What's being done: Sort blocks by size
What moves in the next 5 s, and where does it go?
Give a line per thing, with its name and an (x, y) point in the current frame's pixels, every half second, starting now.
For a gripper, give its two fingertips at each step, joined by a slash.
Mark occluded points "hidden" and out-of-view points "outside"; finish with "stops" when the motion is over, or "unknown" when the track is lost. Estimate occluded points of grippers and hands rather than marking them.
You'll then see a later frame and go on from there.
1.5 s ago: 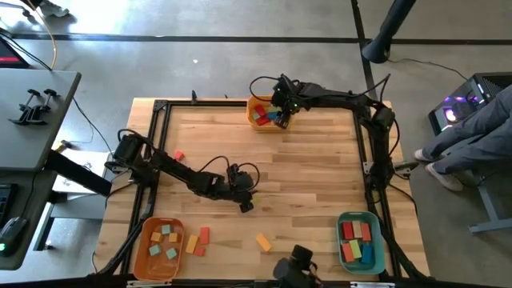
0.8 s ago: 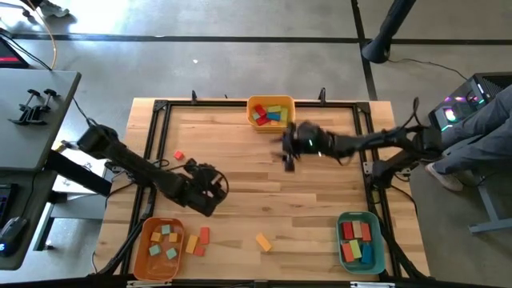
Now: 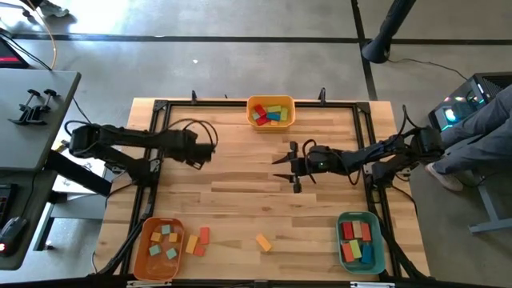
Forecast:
small red cube: hidden hidden hidden hidden (217, 205) hidden hidden hidden hidden hidden (162, 244)
robot's left gripper: (178, 149)/(188, 155) (172, 152)/(184, 159) (178, 155)/(188, 160) (192, 164)/(196, 166) (217, 200)/(216, 205) (176, 236)/(177, 242) (162, 242)/(165, 248) (164, 241)/(166, 248) (162, 238)/(165, 248) (183, 223)/(188, 233) (228, 201)/(230, 212)

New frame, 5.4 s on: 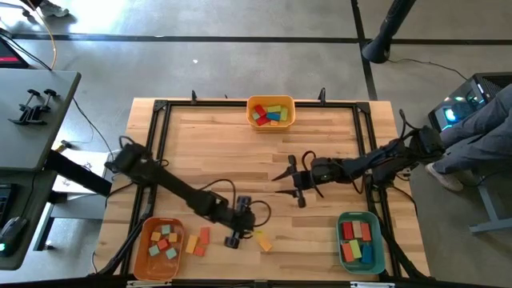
orange rectangular block: (263, 242) (263, 242) (263, 242) (263, 242) (264, 242) (265, 229) (269, 197) (272, 166) (272, 137) (270, 109) hidden
robot's left gripper: (254, 220)/(251, 231) (253, 221)/(247, 230) (257, 222)/(250, 230) (264, 234)/(256, 242) (268, 237)/(260, 246) (266, 226)/(265, 230) (270, 200)/(270, 205) (270, 171)/(272, 175) (257, 115)/(260, 118) (252, 111)/(254, 115) (255, 111)/(258, 116)
robot's right gripper: (274, 191)/(272, 181) (277, 196)/(277, 185) (281, 193)/(282, 183) (288, 209)/(289, 199) (287, 205)/(289, 195) (288, 209)/(289, 199) (286, 214)/(286, 203) (283, 207)/(284, 196) stops

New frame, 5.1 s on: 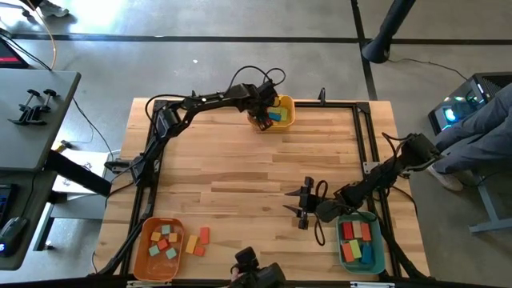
small red cube: (199, 250) (199, 250) (199, 250) (199, 250) (199, 250) hidden hidden hidden hidden hidden (263, 197)
robot's left gripper: (258, 111)/(261, 117) (276, 115)/(279, 122) (301, 162)/(300, 171) (290, 179)/(291, 186) (252, 220)/(250, 228) (225, 252)/(223, 261) (198, 248)/(197, 261) (201, 241)/(198, 254) (212, 239)/(211, 244) (246, 229)/(245, 234) (263, 197)/(263, 202)
robot's right gripper: (283, 205)/(284, 195) (284, 207)/(286, 197) (290, 220)/(290, 210) (301, 226)/(301, 214) (292, 210)/(293, 199) (289, 210)/(290, 200) (289, 210)/(290, 199) (289, 210)/(290, 199) (289, 210)/(290, 199) (289, 218)/(288, 207) (280, 210)/(278, 201)

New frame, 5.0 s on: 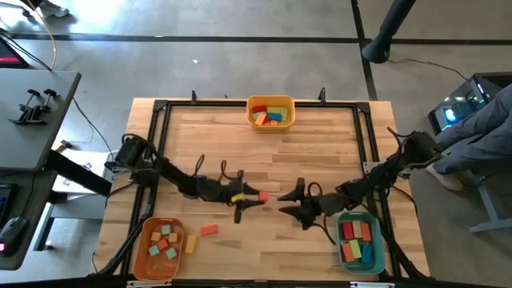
small red cube: (263, 197) hidden hidden hidden hidden hidden hidden (158, 259) stops
robot's left gripper: (263, 197)/(263, 202) (266, 190)/(265, 195) (239, 182)/(240, 187) (186, 221)/(187, 226) (159, 263)/(162, 268) (154, 261)/(157, 267) (149, 250)/(155, 261) (174, 234)/(182, 242) (195, 233)/(197, 242) (193, 238)/(193, 240) (191, 243)/(191, 243)
robot's right gripper: (280, 210)/(278, 201) (268, 191)/(268, 185) (270, 192)/(269, 182) (267, 190)/(266, 181) (262, 192)/(259, 182) (260, 185)/(257, 175) (261, 187)/(257, 177) (262, 191)/(258, 181) stops

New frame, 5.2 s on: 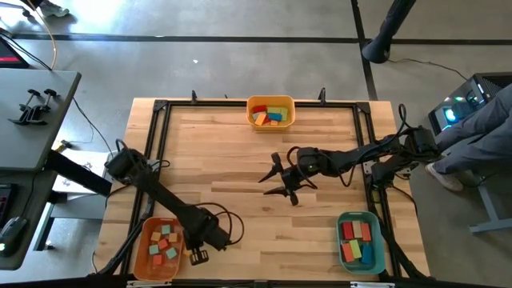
orange rectangular block: (190, 246) (190, 247) hidden hidden hidden (261, 190) (262, 190) (262, 190) (262, 190) (262, 188) (288, 193)
robot's left gripper: (190, 244)/(190, 244) (190, 246)/(190, 246) (207, 230)/(207, 230) (253, 197)/(253, 197) (255, 177)/(255, 177) (255, 179)/(255, 179) (265, 182)/(265, 184) (253, 191)/(254, 197) (248, 188)/(250, 192) stops
robot's right gripper: (263, 193)/(259, 182) (263, 193)/(259, 182) (263, 193)/(259, 182) (266, 189)/(261, 179) (288, 179)/(285, 168) (290, 194)/(288, 184) (291, 207)/(288, 196) (281, 201)/(280, 191) (269, 197)/(263, 183) (262, 197)/(257, 187) (276, 191)/(276, 184)

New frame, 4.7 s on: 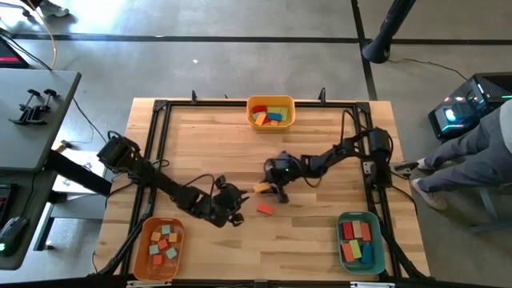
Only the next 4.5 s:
orange rectangular block: (262, 187) (306, 198) (350, 237) (349, 235) hidden hidden hidden hidden (342, 228) hidden
robot's right gripper: (261, 192)/(260, 187) (297, 199)/(298, 192) (349, 240)/(350, 232) (353, 244)/(358, 239) (349, 238)/(353, 234) (357, 231)/(363, 227) (343, 232)/(348, 228) (339, 234)/(350, 223) (343, 236)/(351, 225) (342, 227)/(346, 221)

